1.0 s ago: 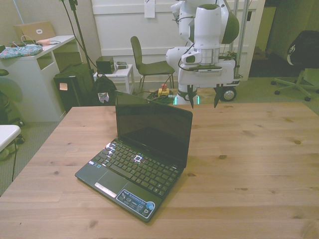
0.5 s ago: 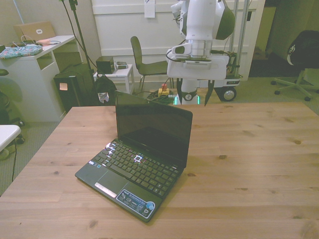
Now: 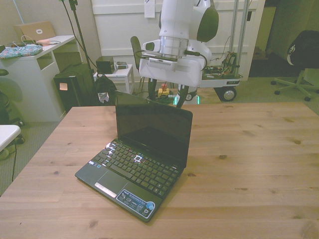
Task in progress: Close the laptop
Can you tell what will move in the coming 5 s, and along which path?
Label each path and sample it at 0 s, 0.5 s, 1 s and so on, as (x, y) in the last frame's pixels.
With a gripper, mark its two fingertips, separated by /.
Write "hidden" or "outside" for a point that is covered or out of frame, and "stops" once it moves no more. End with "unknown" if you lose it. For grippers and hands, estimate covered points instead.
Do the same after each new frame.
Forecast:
black laptop: (142, 156) (142, 156) (142, 156) (141, 157) (139, 158) (137, 161) (133, 172) (133, 174) stops
gripper: (155, 106)/(177, 111) (153, 106)/(174, 112) (150, 105)/(164, 110) (150, 104)/(153, 105) (138, 99)/(138, 100) (117, 109)/(117, 109) (94, 128)/(94, 128) (88, 137)/(88, 137) (116, 120)/(116, 120) (100, 135)/(100, 135) (95, 155)/(95, 155)

